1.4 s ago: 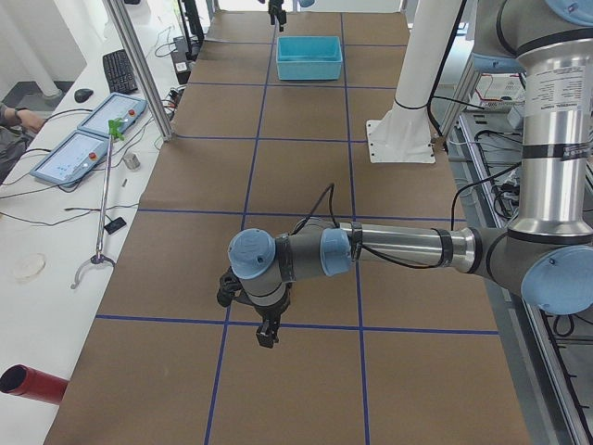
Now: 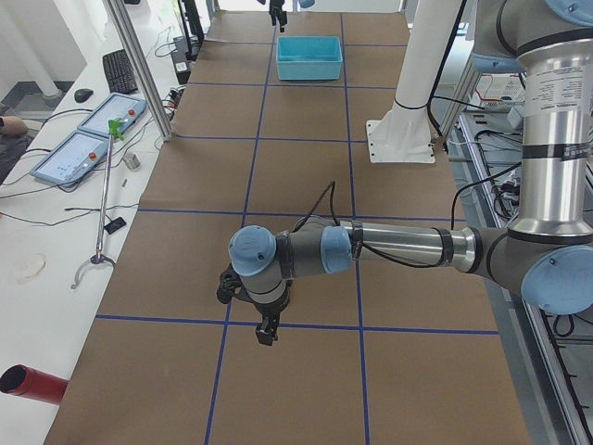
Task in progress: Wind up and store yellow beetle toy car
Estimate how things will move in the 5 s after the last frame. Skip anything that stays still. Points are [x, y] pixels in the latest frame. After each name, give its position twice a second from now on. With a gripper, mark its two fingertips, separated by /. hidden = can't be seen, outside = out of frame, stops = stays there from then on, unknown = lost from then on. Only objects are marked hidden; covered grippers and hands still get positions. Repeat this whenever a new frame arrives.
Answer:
robot's left gripper: [274, 338]/[286, 304] [273, 338]/[285, 304] [266, 330]/[279, 297] [262, 322]/[276, 290] [257, 309]/[275, 278] [258, 266]/[284, 245] [261, 230]/[290, 220] [258, 229]/[287, 228] [257, 241]/[286, 243] [272, 258]/[300, 260] [271, 269]/[299, 270]

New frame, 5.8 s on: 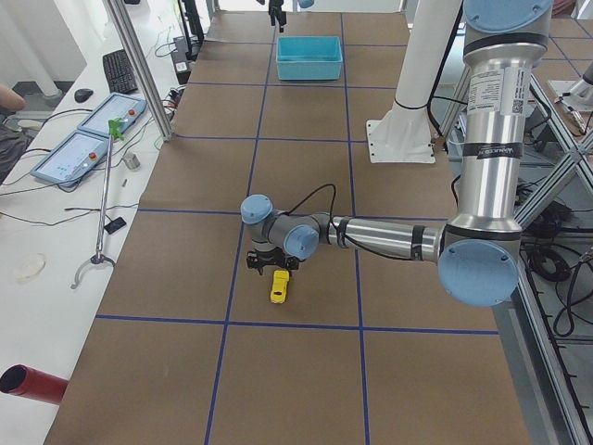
robot's left gripper: [263, 275]/[289, 276] [262, 277]/[288, 278] [262, 279]/[288, 280] [264, 279]/[291, 280] [268, 277]/[293, 278] [268, 277]/[294, 278] [270, 278]/[294, 280] [274, 278]/[289, 279] [272, 274]/[286, 276] [277, 274]/[291, 276] [278, 272]/[292, 274]

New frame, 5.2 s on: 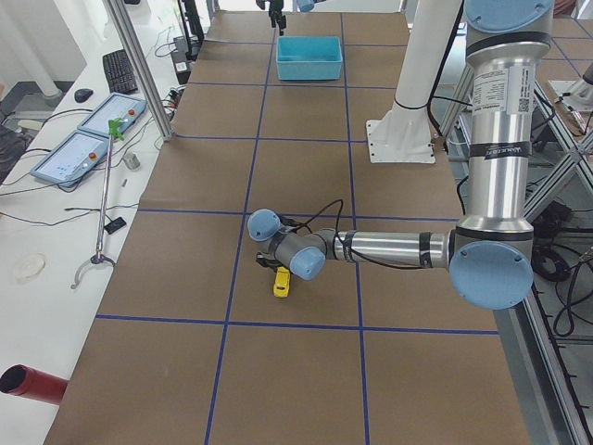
yellow beetle toy car: [282, 281] [280, 284] [279, 287] [280, 289] [281, 291] [282, 293] [282, 296] [282, 300] [282, 305] [281, 308] [281, 311]
robot's left gripper: [277, 271]/[292, 273] [275, 272]/[289, 275] [274, 275]/[288, 277] [274, 277]/[288, 279] [275, 279]/[289, 281] [276, 281]/[290, 283] [276, 286]/[291, 287] [276, 289]/[290, 291] [275, 293]/[290, 295] [276, 297]/[290, 298] [276, 299]/[291, 301]

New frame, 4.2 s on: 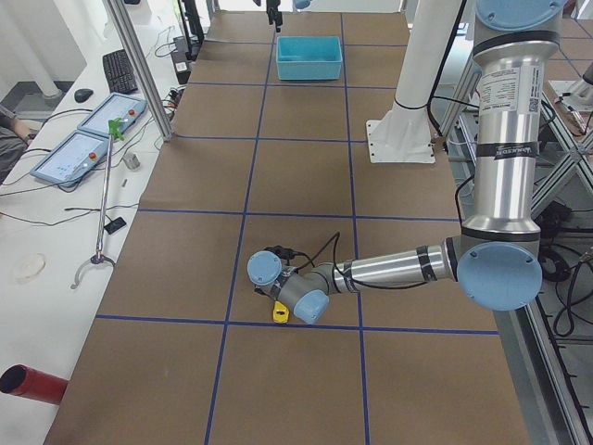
yellow beetle toy car: [282, 307] [281, 310] [281, 312] [281, 315] [281, 319] [281, 322] [281, 324] [282, 326] [287, 297] [294, 251] [302, 206]
robot's left gripper: [276, 295]/[290, 297] [276, 297]/[290, 299] [276, 300]/[290, 302] [275, 303]/[290, 305] [276, 307]/[291, 309] [276, 310]/[291, 312] [276, 311]/[291, 314] [276, 313]/[291, 315] [271, 313]/[295, 317] [268, 313]/[296, 317] [266, 313]/[294, 317]

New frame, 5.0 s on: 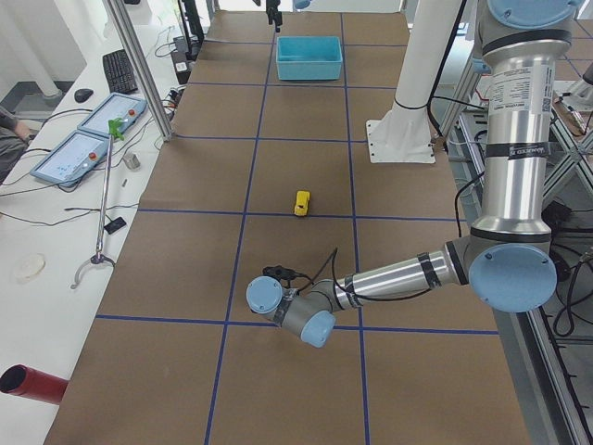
yellow beetle toy car: [302, 203] [306, 176] [310, 151] stops
robot's left gripper: [265, 313]/[294, 317] [262, 313]/[290, 315] [255, 308]/[284, 307] [247, 303]/[275, 294] [241, 287]/[267, 272] [245, 295]/[266, 271] [246, 306]/[261, 277] [261, 306]/[273, 275] [270, 306]/[278, 274] [278, 318]/[284, 284] [274, 321]/[281, 288]
robot's right gripper: [280, 35]/[273, 28] [280, 35]/[273, 28] [279, 35]/[273, 27] [277, 37]/[269, 30] [274, 47]/[263, 41] [279, 64]/[265, 58] [292, 77]/[275, 73] [300, 93]/[281, 89] [319, 121]/[299, 117] [320, 141]/[300, 136] [316, 150]/[297, 144]

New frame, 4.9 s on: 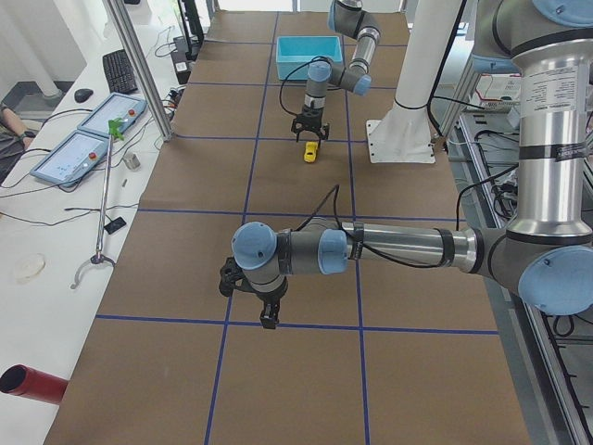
yellow beetle toy car: [310, 151] [310, 151] [310, 151] [307, 140] [303, 119] [301, 94] [301, 68] [301, 42] [304, 47] [308, 55] [308, 63]
robot's right gripper: [316, 149]/[297, 144] [317, 151]/[298, 146] [316, 152]/[300, 148] [314, 152]/[304, 149] [312, 127]/[302, 125] [295, 94]/[287, 91] [294, 62]/[286, 60] [309, 43]/[300, 42] [312, 48]/[304, 47] [313, 58]/[305, 58] [314, 61]/[306, 61]

